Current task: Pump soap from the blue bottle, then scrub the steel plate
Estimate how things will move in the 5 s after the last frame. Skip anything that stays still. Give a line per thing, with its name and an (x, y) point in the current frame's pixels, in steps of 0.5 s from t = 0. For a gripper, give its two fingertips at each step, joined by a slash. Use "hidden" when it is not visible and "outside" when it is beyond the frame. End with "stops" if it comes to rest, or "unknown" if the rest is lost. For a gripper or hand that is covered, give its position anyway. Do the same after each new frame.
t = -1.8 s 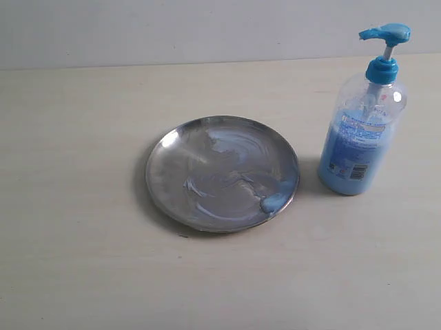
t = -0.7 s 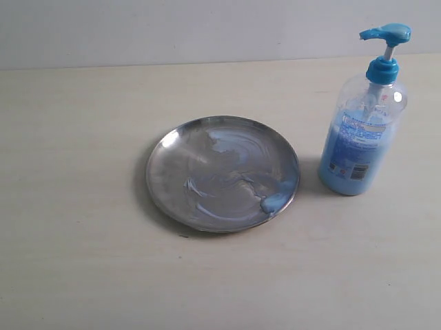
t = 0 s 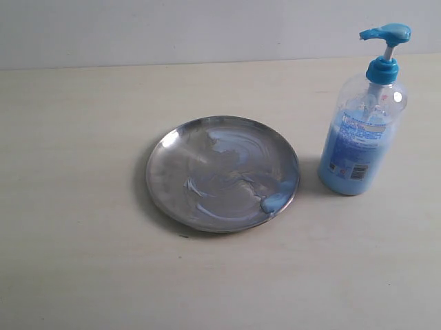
robot's right gripper: outside outside outside (434, 115)/outside (377, 132)/outside (361, 140)/(432, 134) (362, 133)/(433, 123) (356, 150)/(425, 131) (338, 144)/(405, 130) (326, 137)/(390, 126) (322, 131)/(384, 119)

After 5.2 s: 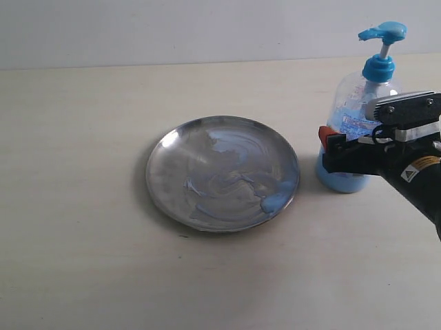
blue soap pump bottle: (359, 123) (354, 117) (346, 111) (339, 106) (322, 103) (325, 102) (325, 108) (310, 107) stops
robot's right gripper: (320, 132)/(381, 120) (316, 121)/(369, 111) (312, 125)/(364, 111) (305, 123)/(355, 101) (288, 119)/(334, 87) (293, 116)/(342, 88) (294, 118)/(344, 95) (278, 119)/(324, 93) stops

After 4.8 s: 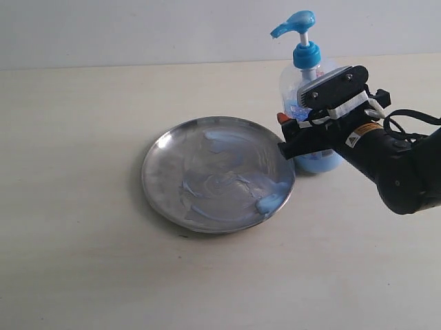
robot's left gripper: outside outside outside outside outside outside (70, 19)/(70, 18) outside outside (306, 6)/(307, 7) (295, 35)/(296, 35)

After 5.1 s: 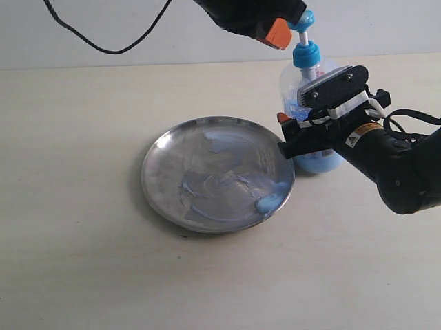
robot's left gripper: (291, 35)/(291, 35) outside outside outside outside (313, 6)/(313, 6) (313, 9)/(313, 9) (313, 16)/(314, 16) (314, 28)/(315, 28) (317, 37)/(318, 37) (320, 42)/(321, 42)

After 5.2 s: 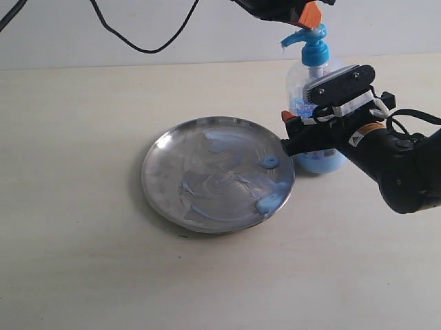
blue soap pump bottle: (318, 109) (317, 108) (315, 105) (324, 99) (343, 95) (337, 102) (334, 103) (338, 102) (338, 102) (340, 103) (346, 106)
robot's left gripper: (320, 42)/(321, 42) (319, 34)/(320, 34) outside outside outside outside outside outside outside outside outside
robot's right gripper: (282, 116)/(330, 94) (282, 116)/(330, 94) (279, 118)/(326, 93) (293, 105)/(344, 86) (313, 92)/(367, 89) (297, 107)/(347, 96) (300, 105)/(351, 94) (301, 103)/(352, 95) (297, 104)/(357, 92) (299, 96)/(361, 84) (331, 91)/(403, 84)

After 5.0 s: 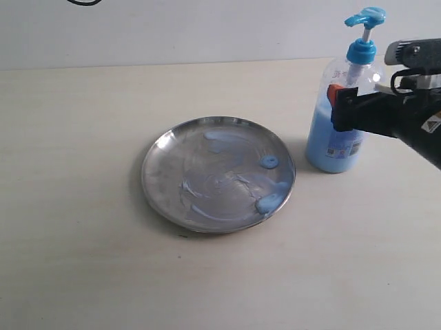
robot's left gripper: outside (243, 78)/(243, 78) (272, 148)/(273, 148) (282, 156)/(283, 156) (283, 153)/(284, 153) (274, 160)/(274, 160) (289, 148)/(289, 148) (286, 161)/(286, 161) (267, 160)/(267, 160) (279, 156)/(280, 156) (263, 164)/(264, 164)
robot's right gripper: (330, 91)/(401, 84) (429, 150)/(430, 149) outside outside outside (440, 134)/(440, 134) stops

